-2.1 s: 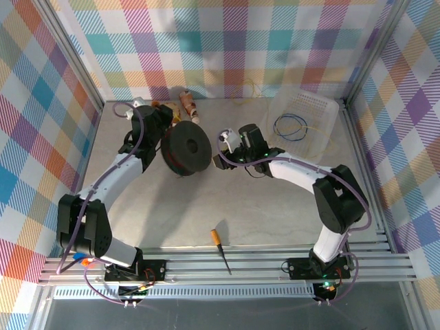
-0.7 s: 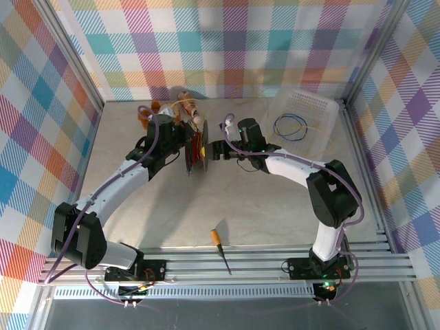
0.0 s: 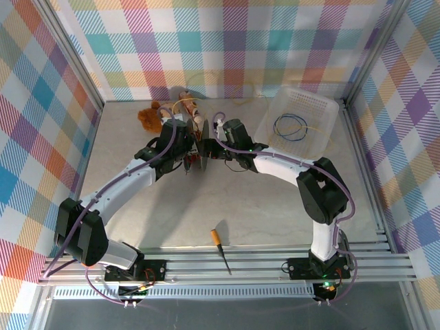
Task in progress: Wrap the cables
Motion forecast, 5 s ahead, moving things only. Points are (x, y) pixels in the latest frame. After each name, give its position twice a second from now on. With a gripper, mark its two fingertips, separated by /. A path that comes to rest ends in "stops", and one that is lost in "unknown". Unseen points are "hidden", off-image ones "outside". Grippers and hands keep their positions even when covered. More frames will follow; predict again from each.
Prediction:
black cable spool: (197, 146) (197, 146) (197, 145) (197, 143) (197, 142) (197, 142) (197, 143) (196, 144) (195, 141) (198, 139) (209, 145)
yellow cable: (195, 111) (195, 111) (196, 112) (198, 113) (199, 113) (199, 113) (198, 113) (197, 113) (197, 109) (207, 100) (221, 103)
robot's left gripper: (192, 137)/(195, 137) (182, 143)/(196, 142) (176, 143)/(199, 141) (165, 121)/(188, 115) (172, 99)/(196, 94) (181, 109)/(195, 107) (182, 122)/(193, 121) (188, 125)/(189, 125) (185, 119)/(187, 119) (182, 115)/(183, 115) (201, 118)/(202, 118)
robot's right gripper: (197, 145)/(206, 146) (199, 147)/(207, 148) (203, 151)/(214, 152) (204, 154)/(224, 153) (215, 155)/(234, 152) (210, 157)/(223, 155) (207, 152)/(218, 151) (207, 152)/(218, 151) (225, 148)/(242, 148) (250, 114)/(265, 117) (265, 109)/(275, 109)

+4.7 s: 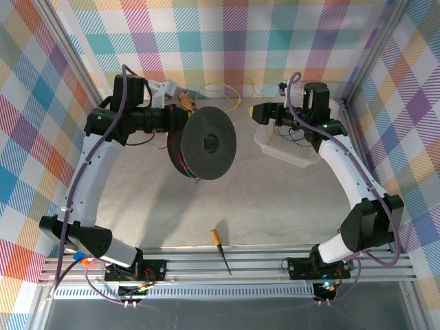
black cable spool: (202, 143) (213, 146) (219, 146) (196, 112) (171, 91) (156, 92) (175, 106) (198, 130) (215, 148) (217, 154) (216, 157)
yellow cable: (213, 100) (227, 105) (231, 107) (229, 111) (220, 127) (206, 148) (207, 143) (225, 120) (236, 106) (239, 113) (241, 125)
robot's left gripper: (190, 118)/(191, 118) (207, 120)/(207, 120) (210, 122)/(211, 122) (188, 99)/(188, 98) (147, 72)/(147, 71) (123, 86)/(124, 85) (151, 90)/(152, 90) (189, 108)/(190, 108) (211, 126)/(212, 127) (220, 135)/(221, 136) (215, 139)/(216, 139)
robot's right gripper: (252, 108)/(267, 107) (262, 119)/(268, 118) (252, 118)/(256, 114) (276, 121)/(277, 121) (266, 140)/(266, 140) (237, 168)/(237, 168) (227, 155)/(227, 155) (241, 92)/(241, 91) (266, 50)/(266, 50) (268, 46)/(268, 46) (291, 81)/(291, 81)

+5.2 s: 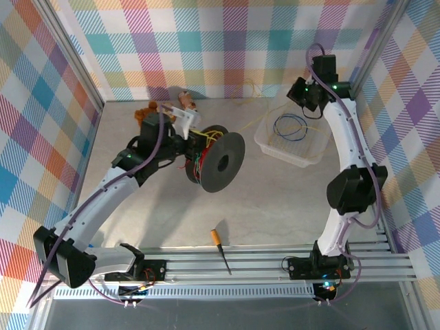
black cable spool: (215, 158) (203, 127) (188, 114) (191, 121) (209, 129) (222, 140) (225, 144) (228, 148) (229, 152) (229, 156) (229, 160)
yellow cable: (242, 129) (230, 113) (223, 121) (211, 133) (216, 135) (225, 137) (229, 140) (232, 143) (234, 147) (235, 151) (236, 154)
robot's left gripper: (207, 134)/(208, 134) (181, 112)/(182, 111) (167, 109)/(167, 108) (165, 117)/(166, 116) (196, 115)/(198, 114) (217, 126)/(219, 126) (224, 128)/(226, 128) (229, 129)/(231, 130) (233, 133)/(235, 133) (232, 133)/(233, 133) (234, 139)/(235, 140)
robot's right gripper: (296, 94)/(296, 94) (290, 112)/(290, 112) (262, 137)/(262, 137) (218, 161)/(218, 161) (209, 142)/(210, 142) (230, 122)/(230, 122) (235, 118)/(236, 118) (240, 123)/(240, 123) (243, 129)/(243, 129) (248, 125)/(248, 125) (248, 133)/(249, 133)

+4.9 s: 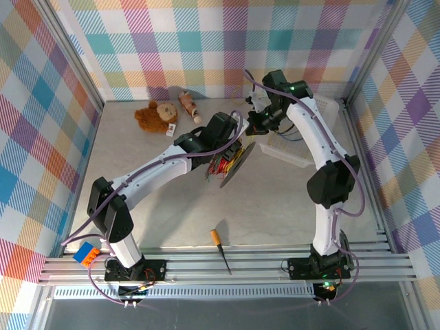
black cable spool: (229, 159) (228, 163) (221, 179) (220, 179) (221, 180) (221, 180) (222, 175) (223, 169) (222, 146) (221, 140) (219, 142)
yellow cable: (236, 154) (235, 157) (230, 168) (230, 165) (230, 165) (230, 165) (229, 157) (228, 149) stops
robot's left gripper: (234, 138)/(235, 139) (234, 141)/(235, 142) (230, 155)/(231, 157) (227, 155)/(228, 156) (227, 155)/(228, 156) (227, 154)/(228, 155) (227, 155)/(228, 156) (220, 144)/(221, 145) (203, 121)/(204, 120) (201, 129)/(201, 128) (197, 133)/(198, 132)
robot's right gripper: (248, 132)/(249, 132) (247, 136)/(247, 136) (258, 121)/(259, 121) (258, 125)/(273, 127) (262, 119)/(271, 126) (251, 131)/(255, 135) (254, 133)/(254, 133) (257, 146)/(257, 146) (245, 146)/(245, 146) (242, 150)/(242, 150) (235, 151)/(235, 151)

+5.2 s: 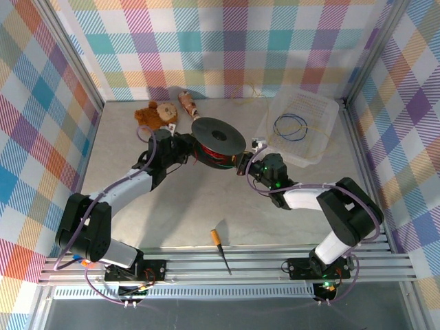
black cable spool: (218, 143) (216, 142) (217, 149) (209, 140) (205, 144) (212, 160) (212, 159) (210, 160) (204, 170) (211, 194) (223, 215)
yellow cable: (225, 148) (221, 146) (220, 153) (208, 141) (201, 141) (212, 156) (215, 158) (213, 162) (210, 173) (216, 196) (227, 215)
orange-handled screwdriver: (220, 249) (220, 249) (220, 249) (220, 249) (220, 249) (220, 249) (220, 249) (220, 249) (220, 249) (220, 252) (214, 261)
robot's left gripper: (197, 136)/(197, 135) (194, 136)/(195, 135) (195, 141)/(195, 140) (189, 133)/(189, 132) (186, 125)/(187, 125) (208, 142)/(210, 142) (214, 143)/(216, 143) (211, 136)/(212, 137) (222, 148)/(228, 154) (224, 154)/(242, 172) (221, 153)/(242, 169)
robot's right gripper: (233, 152)/(234, 152) (230, 151)/(230, 151) (233, 166)/(238, 166) (241, 171)/(255, 170) (249, 167)/(272, 166) (264, 163)/(287, 169) (265, 166)/(287, 173) (264, 168)/(286, 174) (266, 167)/(288, 174) (267, 169)/(288, 176) (265, 171)/(286, 177)

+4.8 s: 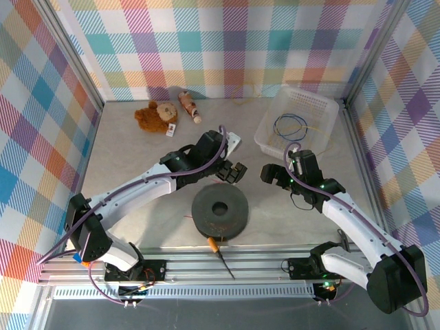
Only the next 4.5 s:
black cable spool: (220, 212) (228, 219) (228, 219) (228, 219) (228, 219) (228, 219) (230, 219) (238, 205) (241, 194) (242, 184)
yellow cable: (223, 212) (233, 218) (233, 217) (235, 215) (236, 213) (238, 211) (240, 211) (245, 199) (244, 192) (241, 187)
orange-handled screwdriver: (220, 256) (206, 269) stops
robot's left gripper: (221, 148)/(242, 165) (226, 161)/(246, 175) (230, 166)/(249, 173) (236, 168)/(254, 173) (227, 164)/(245, 166) (190, 205)/(212, 207) (207, 227)/(228, 225) (227, 204)/(232, 201) (232, 180)/(235, 178) (233, 176)/(236, 174)
robot's right gripper: (266, 170)/(287, 177) (253, 175)/(270, 178) (255, 189)/(267, 184) (246, 191)/(251, 188) (258, 184)/(259, 184) (257, 188)/(257, 188) (256, 192)/(257, 192) (260, 187)/(260, 187) (266, 187)/(266, 187) (248, 198)/(248, 198)

